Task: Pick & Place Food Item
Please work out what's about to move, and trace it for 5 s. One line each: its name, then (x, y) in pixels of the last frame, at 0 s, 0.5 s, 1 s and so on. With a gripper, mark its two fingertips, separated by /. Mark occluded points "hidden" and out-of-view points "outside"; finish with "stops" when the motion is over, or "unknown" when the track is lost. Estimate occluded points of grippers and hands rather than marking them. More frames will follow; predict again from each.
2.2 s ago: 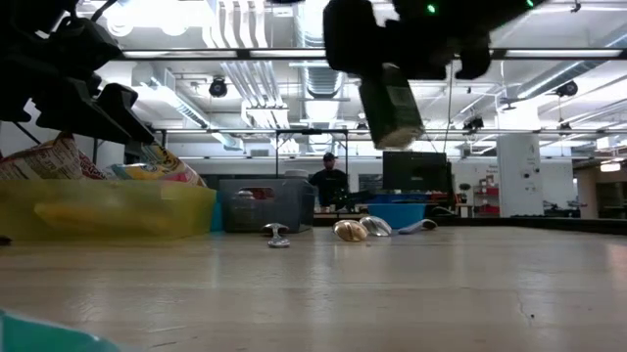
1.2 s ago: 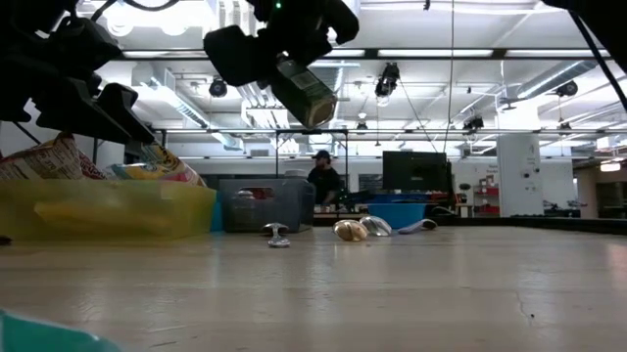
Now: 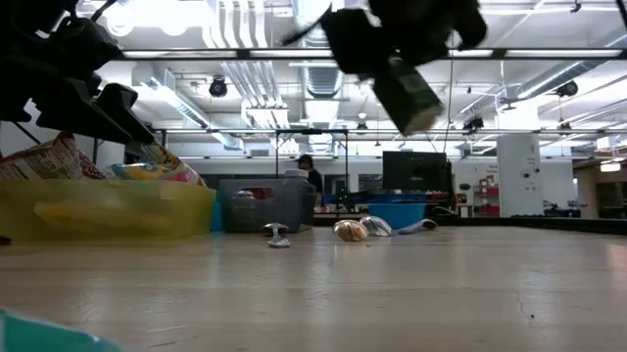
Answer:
dark green square bottle: (405, 95) (438, 109) (449, 119) (427, 124) (398, 124) (368, 121) (355, 123) (333, 122) (300, 131) (281, 158) (281, 184)
robot's right gripper: (361, 79)/(387, 74) (419, 86)/(441, 82) (418, 102)/(440, 96) (416, 116)/(443, 119) (362, 116)/(389, 124) (329, 104)/(353, 109) (319, 102)/(338, 106) (306, 104)/(319, 108) (269, 100)/(282, 104) (254, 126)/(268, 130) (257, 154)/(271, 158)

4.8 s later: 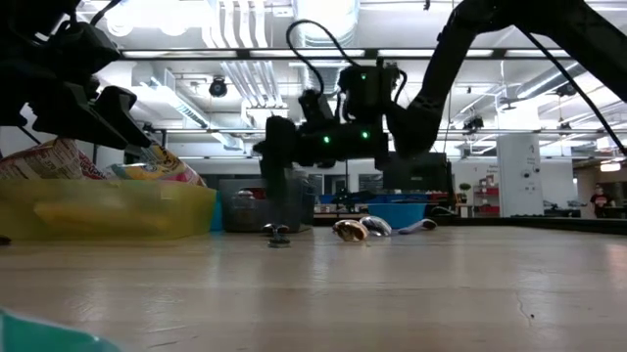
dark green square bottle: (278, 177) (285, 195) stops
robot's right gripper: (253, 146)/(267, 150) (258, 167)/(272, 171) (257, 166)/(271, 170) (256, 166)/(273, 171) (254, 147)/(271, 151) (253, 111)/(270, 116) (298, 107)/(313, 116) (408, 127)/(426, 136) (551, 125)/(573, 128) outside outside

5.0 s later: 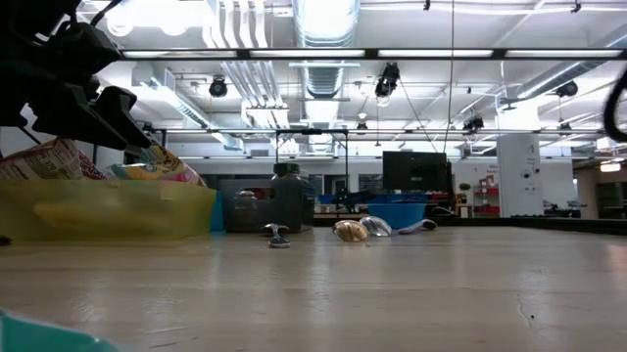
brown snack packet: hidden hidden hidden hidden hidden (598, 170) (536, 141) (460, 104) (383, 67) (318, 86) (276, 101)
robot's right gripper: outside outside outside outside outside outside (535, 116)/(538, 118) (459, 92)/(463, 94) (387, 94)/(391, 95) (318, 111)/(321, 113) (276, 126)/(279, 127)

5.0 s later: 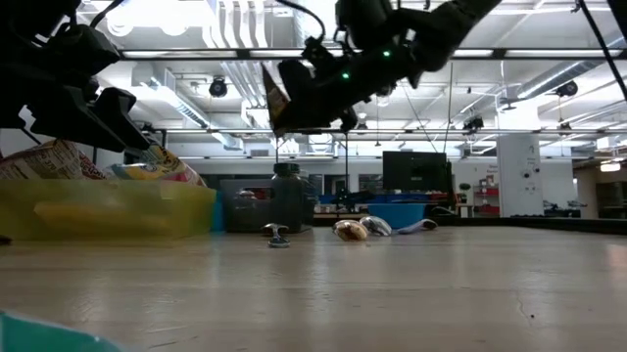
brown snack packet: (276, 101) (273, 128) (278, 152) (285, 162) (280, 171) (274, 184) (272, 191) (270, 196) (267, 200) stops
robot's right gripper: (276, 126)/(279, 127) (272, 148)/(275, 148) (283, 171)/(286, 171) (296, 190)/(298, 191) (295, 189)/(299, 190) (291, 188)/(303, 191) (287, 182)/(300, 185) (284, 138)/(295, 145) (314, 117)/(327, 127) (388, 104)/(407, 113) (490, 79)/(520, 91)

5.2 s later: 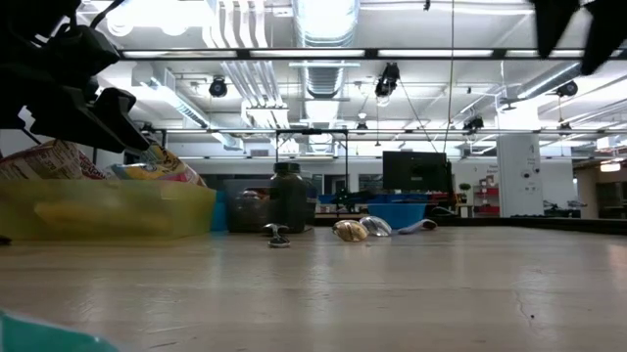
robot's right gripper: (544, 57)/(584, 73) outside outside outside outside outside outside outside outside outside outside

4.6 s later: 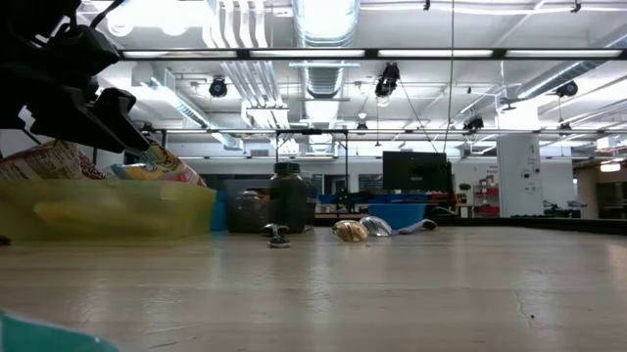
small green carton: hidden hidden hidden (561, 122) (457, 124) (392, 124) (327, 124) (303, 129) (287, 146) stops
robot's right gripper: outside outside outside (521, 122)/(557, 125) (399, 106)/(423, 115) (339, 104)/(359, 112) (310, 108)/(329, 111) (291, 110)/(307, 116) (271, 131)/(288, 134) (275, 142)/(292, 146) (273, 119)/(289, 124)

